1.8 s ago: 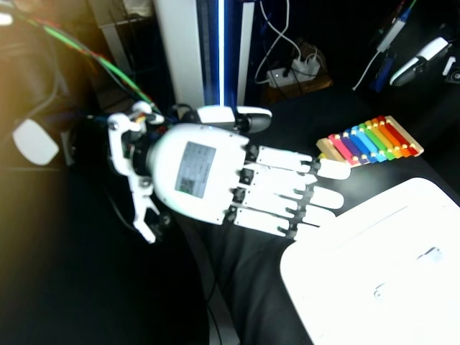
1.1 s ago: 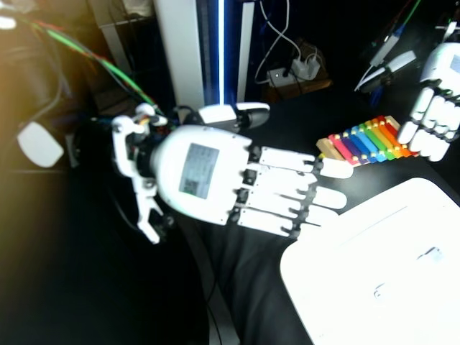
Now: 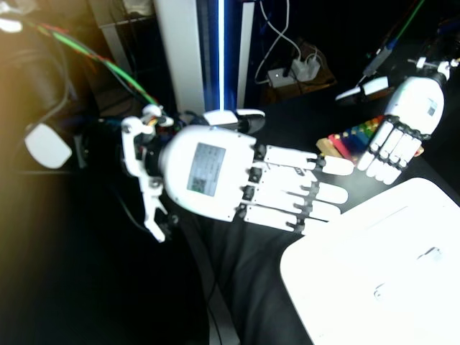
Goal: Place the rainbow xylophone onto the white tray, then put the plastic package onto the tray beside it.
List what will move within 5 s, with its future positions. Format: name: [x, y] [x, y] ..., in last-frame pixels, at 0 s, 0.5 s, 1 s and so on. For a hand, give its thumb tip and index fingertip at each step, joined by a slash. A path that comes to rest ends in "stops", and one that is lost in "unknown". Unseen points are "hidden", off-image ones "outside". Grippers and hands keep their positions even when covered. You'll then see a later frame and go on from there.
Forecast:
rainbow xylophone: [370, 144] [370, 144] [370, 144] [370, 143] [372, 143] [374, 144] [379, 142] [392, 138] [420, 143] [444, 168] [457, 202]
left robot hand: [264, 118]/[353, 167] [262, 120]/[352, 167] [261, 116]/[351, 164] [264, 116]/[354, 157] [266, 121]/[351, 157] [267, 125]/[348, 159] [267, 126]/[347, 159] [268, 128]/[348, 158] [269, 128]/[349, 157] [271, 129]/[354, 154] [270, 131]/[357, 150]
right robot hand: [337, 100]/[360, 169] [341, 106]/[367, 175] [336, 111]/[357, 177] [342, 119]/[357, 179] [346, 122]/[357, 178] [349, 123]/[357, 176] [351, 121]/[360, 174] [360, 117]/[376, 170] [398, 118]/[425, 181] [422, 140]/[455, 206] [421, 178]/[459, 241]

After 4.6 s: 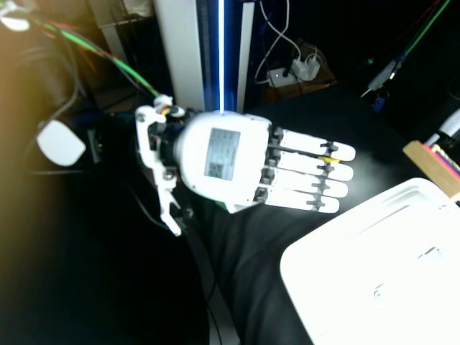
rainbow xylophone: [449, 174] [459, 209] [452, 231] [444, 242] [439, 247] [425, 246] stops
left robot hand: [271, 129]/[355, 153] [270, 131]/[358, 149] [271, 131]/[359, 145] [277, 124]/[369, 135] [281, 120]/[373, 131] [289, 110]/[382, 117] [292, 101]/[390, 103] [270, 99]/[375, 125] [261, 113]/[351, 144] [252, 127]/[327, 162] [248, 136]/[315, 173]
right robot hand: [426, 146]/[459, 212] [420, 185]/[459, 248] [410, 203]/[459, 266] [404, 216]/[459, 278] [400, 224]/[459, 284] [400, 225]/[459, 281] [395, 213]/[459, 273] [411, 171]/[459, 234] [413, 147]/[459, 211] [416, 123]/[459, 188] [415, 118]/[459, 182]

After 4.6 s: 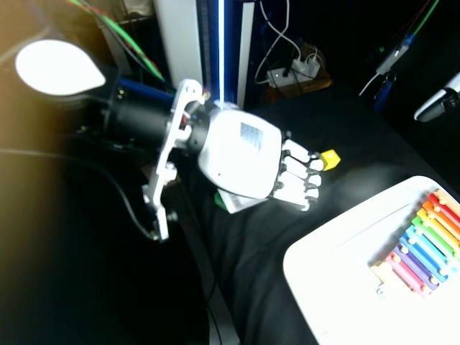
plastic package with white card: [262, 182] [262, 182] [262, 182] [262, 182] [262, 182] [262, 182] [262, 182] [263, 181] [264, 178] [264, 175] [271, 175]
left robot hand: [250, 130]/[322, 166] [247, 138]/[314, 175] [244, 146]/[305, 183] [241, 153]/[296, 192] [236, 159]/[289, 198] [236, 164]/[288, 205] [236, 165]/[285, 208] [236, 169]/[279, 208] [238, 170]/[274, 207] [239, 171]/[269, 205] [245, 171]/[265, 200]
right robot hand: [416, 119]/[459, 183] [415, 118]/[459, 182] [414, 118]/[459, 181] [413, 118]/[459, 180] [409, 119]/[459, 181] [406, 120]/[459, 182] [404, 121]/[459, 183] [401, 120]/[459, 181] [399, 122]/[459, 181] [397, 123]/[459, 182] [395, 123]/[459, 182]

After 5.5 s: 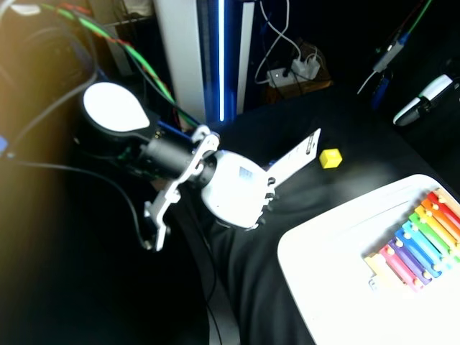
plastic package with white card: [276, 173] [277, 174] [277, 179] [279, 189] [285, 201] [302, 213] [327, 209] [349, 213] [359, 231] [361, 252] [347, 236]
left robot hand: [249, 170]/[264, 194] [249, 172]/[265, 196] [248, 180]/[267, 201] [257, 188]/[282, 207] [268, 196]/[298, 213] [287, 208]/[322, 218] [316, 203]/[356, 210] [344, 206]/[397, 208] [355, 226]/[413, 229] [352, 248]/[413, 263] [334, 226]/[386, 252]
right robot hand: [395, 123]/[459, 182] [393, 123]/[459, 182] [390, 124]/[459, 181] [389, 126]/[459, 180] [389, 127]/[458, 179] [390, 128]/[458, 180] [388, 128]/[456, 180] [387, 125]/[456, 180] [387, 127]/[457, 182] [385, 128]/[451, 180] [383, 129]/[445, 180]

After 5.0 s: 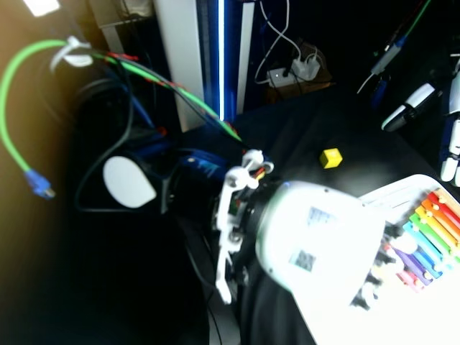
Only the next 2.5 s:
plastic package with white card: [347, 236] [343, 235] [338, 233] [336, 231] [342, 230] [344, 230]
left robot hand: [334, 226]/[386, 252] [325, 224]/[366, 251] [316, 222]/[347, 251] [306, 214]/[339, 250] [296, 181]/[378, 247] [297, 135]/[406, 192]
right robot hand: [383, 129]/[445, 180] [379, 126]/[439, 178] [375, 124]/[434, 177] [371, 122]/[428, 176] [367, 121]/[420, 173] [363, 108]/[433, 148]

